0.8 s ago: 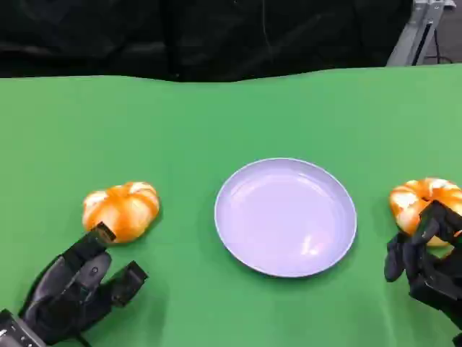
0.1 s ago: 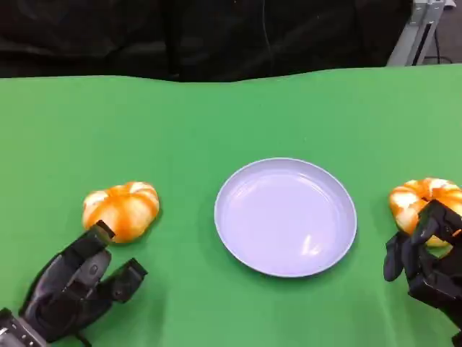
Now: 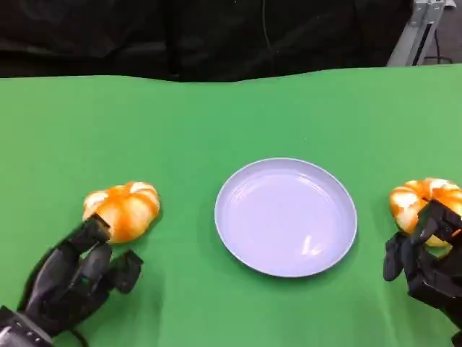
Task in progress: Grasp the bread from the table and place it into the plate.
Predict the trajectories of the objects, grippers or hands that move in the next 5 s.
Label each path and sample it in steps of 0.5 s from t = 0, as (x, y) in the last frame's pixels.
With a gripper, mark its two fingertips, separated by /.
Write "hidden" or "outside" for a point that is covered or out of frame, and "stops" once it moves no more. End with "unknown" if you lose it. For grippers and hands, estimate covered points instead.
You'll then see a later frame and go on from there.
orange striped bread roll: (121, 212) (121, 212) (121, 212) (121, 212) (121, 212) (121, 212) (122, 212) (123, 211) (129, 208) (147, 187) (202, 178)
left gripper: (124, 289)/(108, 233) (152, 259)/(150, 190) (142, 232)/(147, 145) (134, 225)/(140, 138) (130, 226)/(142, 152) (127, 228)/(145, 168) (127, 228)/(143, 176) (128, 228)/(141, 184) (132, 225)/(144, 187) (147, 209)/(158, 170) (199, 205)/(212, 165)

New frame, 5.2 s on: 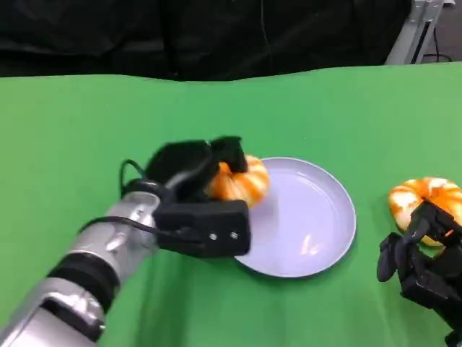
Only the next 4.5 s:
orange striped bread roll: (232, 182) (258, 207) (283, 220) (278, 217) (277, 211) (276, 206) stops
lavender round plate: (285, 217) (300, 215) (295, 219) (297, 220) (295, 215) (294, 212) stops
left gripper: (228, 209)/(243, 170) (253, 226)/(275, 194) (274, 237)/(299, 210) (269, 234)/(295, 209) (258, 231)/(293, 185) (246, 226)/(283, 168) (228, 214)/(244, 177) (159, 257)/(161, 210) (109, 288)/(95, 226) (110, 288)/(97, 230)

